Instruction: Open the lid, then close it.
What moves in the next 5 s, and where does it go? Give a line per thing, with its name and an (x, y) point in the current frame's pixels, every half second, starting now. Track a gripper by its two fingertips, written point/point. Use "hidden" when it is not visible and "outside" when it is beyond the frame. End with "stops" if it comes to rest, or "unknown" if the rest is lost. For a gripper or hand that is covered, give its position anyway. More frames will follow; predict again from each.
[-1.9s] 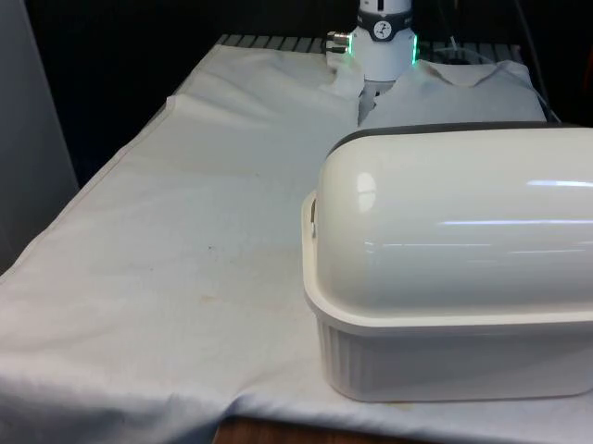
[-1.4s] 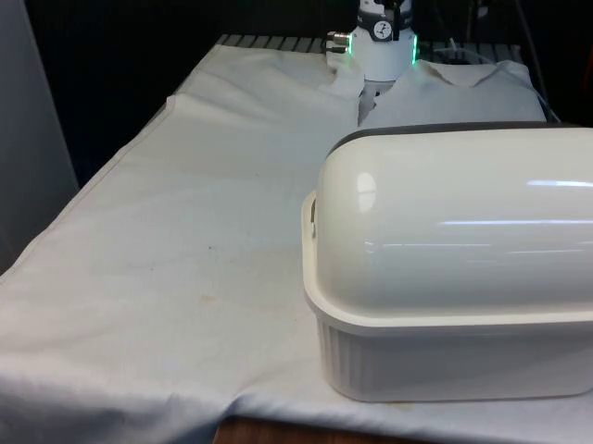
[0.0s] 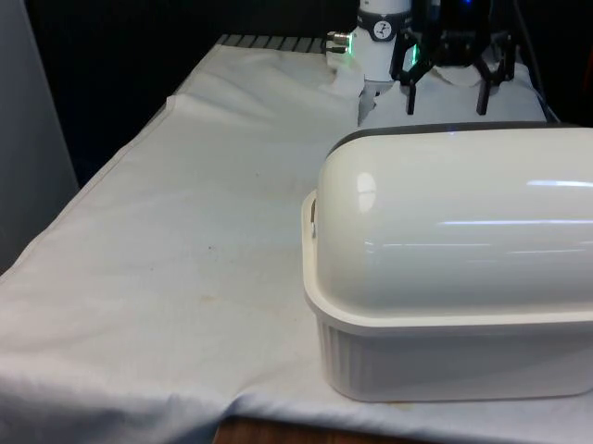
black two-finger gripper: (410, 114)/(481, 114) (409, 137)/(480, 137) (407, 151)/(480, 152) (392, 163)/(465, 164) (407, 177)/(446, 178) (427, 177)/(435, 177) (438, 173)/(447, 173) (448, 167)/(456, 167) (455, 160)/(463, 160) (458, 146)/(466, 146) (465, 134)/(473, 134)

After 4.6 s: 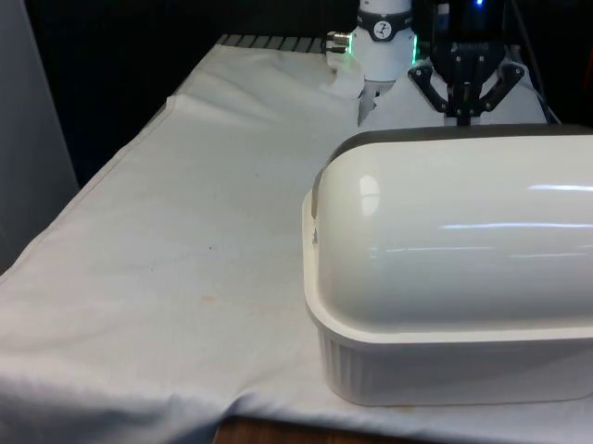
grey lid with copper handle: (460, 162) (461, 161) (466, 163) (470, 166) stops
black two-finger gripper: (459, 143)/(467, 143) (466, 131)/(474, 131) (475, 128)/(483, 128) (484, 124)/(492, 124) (491, 98)/(501, 98) (498, 68)/(507, 68) (503, 42)/(511, 42) (498, 39)/(517, 39) (477, 38)/(544, 36) (461, 39)/(564, 37) (465, 55)/(559, 54)

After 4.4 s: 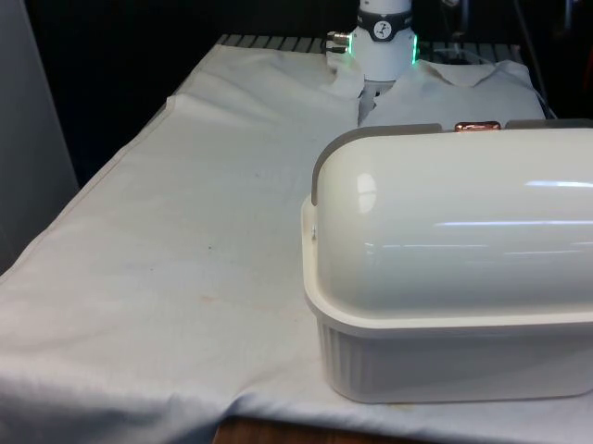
black two-finger gripper: (461, 36)/(565, 33) (464, 52)/(560, 50) (468, 68)/(555, 68) (475, 82)/(549, 83) (490, 90)/(540, 91) (506, 98)/(531, 98) (516, 107)/(526, 107) (517, 117)/(526, 117) (518, 127)/(527, 127) (517, 127)/(526, 127) (519, 116)/(528, 116)

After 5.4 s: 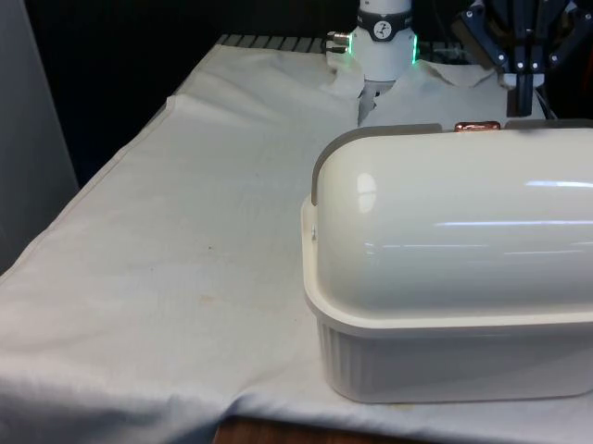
grey lid with copper handle: (471, 166) (471, 166) (471, 166) (471, 166) (470, 166) (469, 165) (467, 164) (464, 162) (459, 160) stops
black two-finger gripper: (517, 116)/(526, 116) (496, 121)/(505, 121) (486, 127)/(495, 127) (490, 130)/(499, 130) (488, 131)/(498, 131) (487, 132)/(496, 132) (483, 130)/(492, 130) (479, 129)/(487, 129) (471, 130)/(479, 130) (463, 141)/(472, 141) (459, 148)/(467, 148)

